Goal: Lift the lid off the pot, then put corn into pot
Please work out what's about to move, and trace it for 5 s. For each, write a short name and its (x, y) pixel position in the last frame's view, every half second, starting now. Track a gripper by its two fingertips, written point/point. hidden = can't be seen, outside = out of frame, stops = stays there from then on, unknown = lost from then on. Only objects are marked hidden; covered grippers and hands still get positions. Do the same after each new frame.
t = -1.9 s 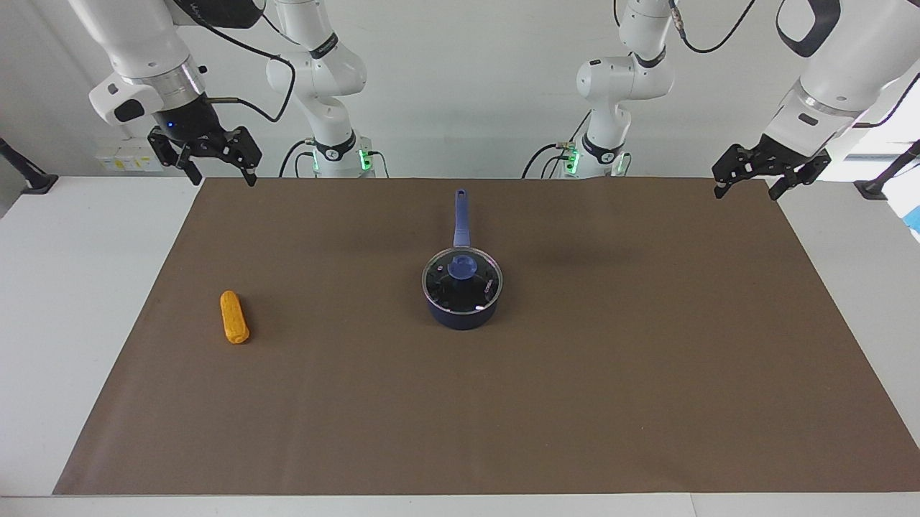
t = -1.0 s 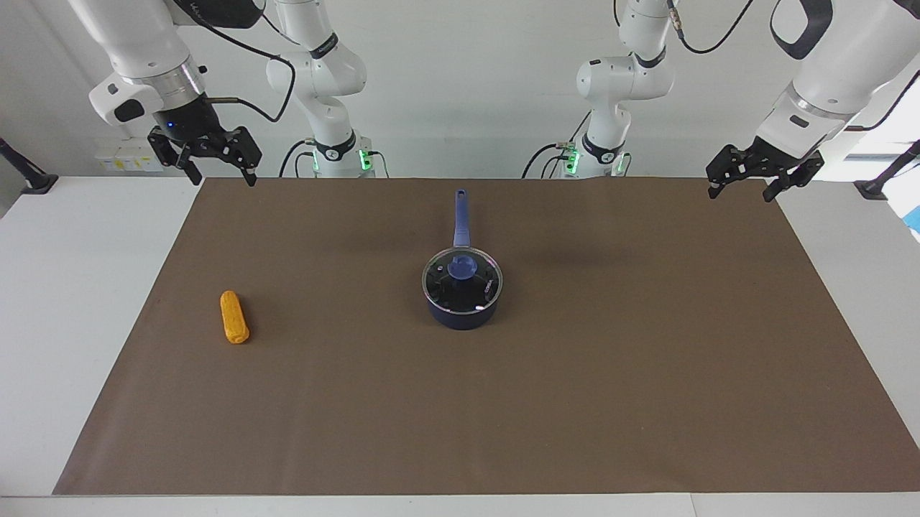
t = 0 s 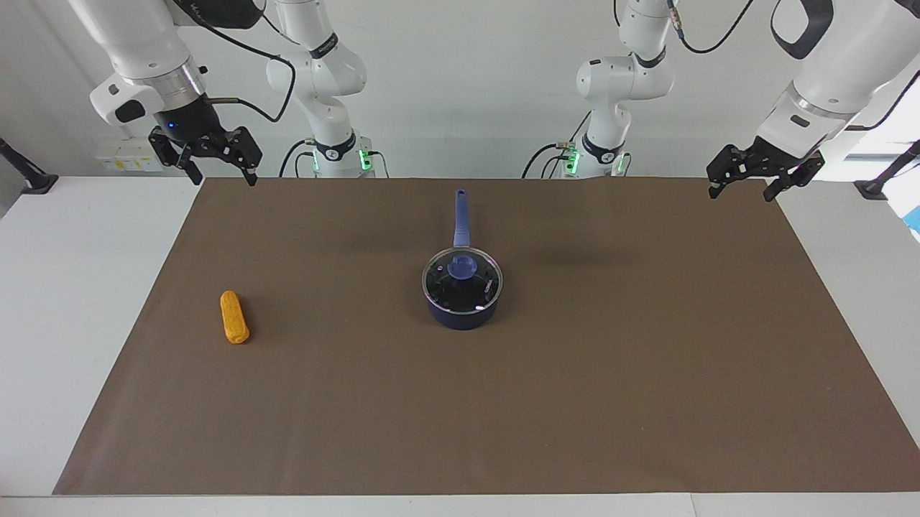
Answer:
yellow corn cob: (234, 317) (234, 317) (234, 317) (234, 317) (234, 317) (234, 317) (232, 319) (227, 317) (222, 311) (224, 284) (268, 266)
glass lid with blue knob: (461, 279) (461, 279) (461, 279) (461, 279) (461, 279) (461, 279) (461, 279) (461, 279) (462, 279) (469, 280) (515, 290)
robot's left gripper: (716, 194)/(768, 197) (677, 192)/(730, 198) (625, 194)/(676, 196) (571, 208)/(620, 210) (516, 226)/(561, 227) (468, 255)/(510, 253) (447, 262)/(488, 261) (443, 268)/(482, 266) (448, 269)/(476, 268) (453, 269)/(482, 268) (494, 277)/(524, 274)
robot's right gripper: (200, 181)/(251, 182) (200, 181)/(250, 182) (202, 185)/(253, 186) (209, 259)/(255, 254) (206, 318)/(249, 306) (211, 328)/(251, 311) (226, 326)/(243, 319) (219, 325)/(237, 319) (218, 315)/(236, 309) (218, 283)/(238, 279) (259, 264)/(279, 261)

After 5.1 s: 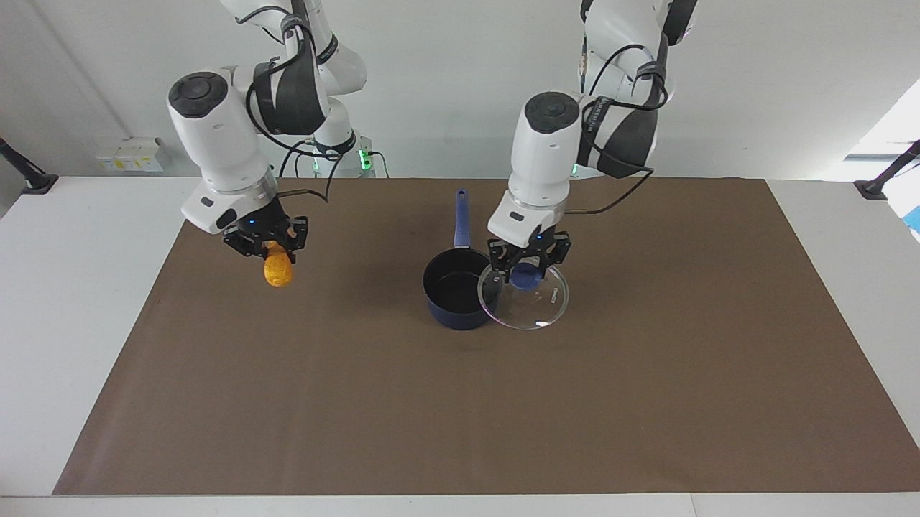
yellow corn cob: (276, 264) (368, 256) (430, 263) (459, 278) (465, 285) stops
glass lid with blue knob: (523, 292) (603, 301) (664, 300) (682, 288) (671, 282) stops
robot's left gripper: (507, 279)/(537, 276) (595, 289)/(626, 284) (658, 292)/(688, 287) (675, 278)/(702, 275) (664, 273)/(689, 271) (656, 276)/(693, 273) (662, 285)/(701, 284) (661, 282)/(702, 281) (673, 244)/(717, 244) (693, 203)/(740, 203) (700, 188)/(749, 189)
robot's right gripper: (271, 263)/(291, 260) (371, 252)/(390, 251) (421, 258)/(439, 258) (452, 279)/(469, 278) (456, 284)/(473, 283) (454, 288)/(471, 287) (454, 291)/(470, 290) (445, 288)/(483, 285) (409, 270)/(454, 269) (335, 234)/(383, 234) (274, 201)/(324, 203)

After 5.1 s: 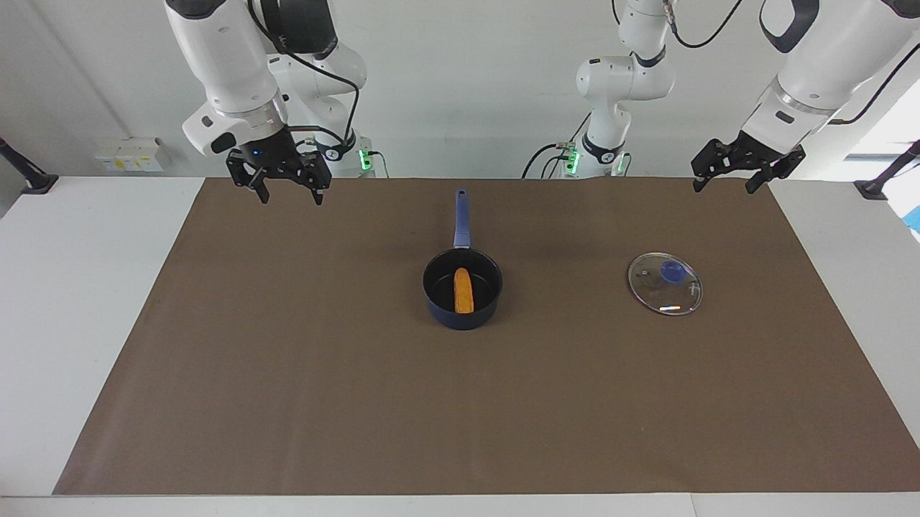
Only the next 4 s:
robot's right gripper: (266, 199)/(316, 201) (219, 169)/(271, 172) (215, 170)/(268, 170) (192, 165)/(247, 165) stops

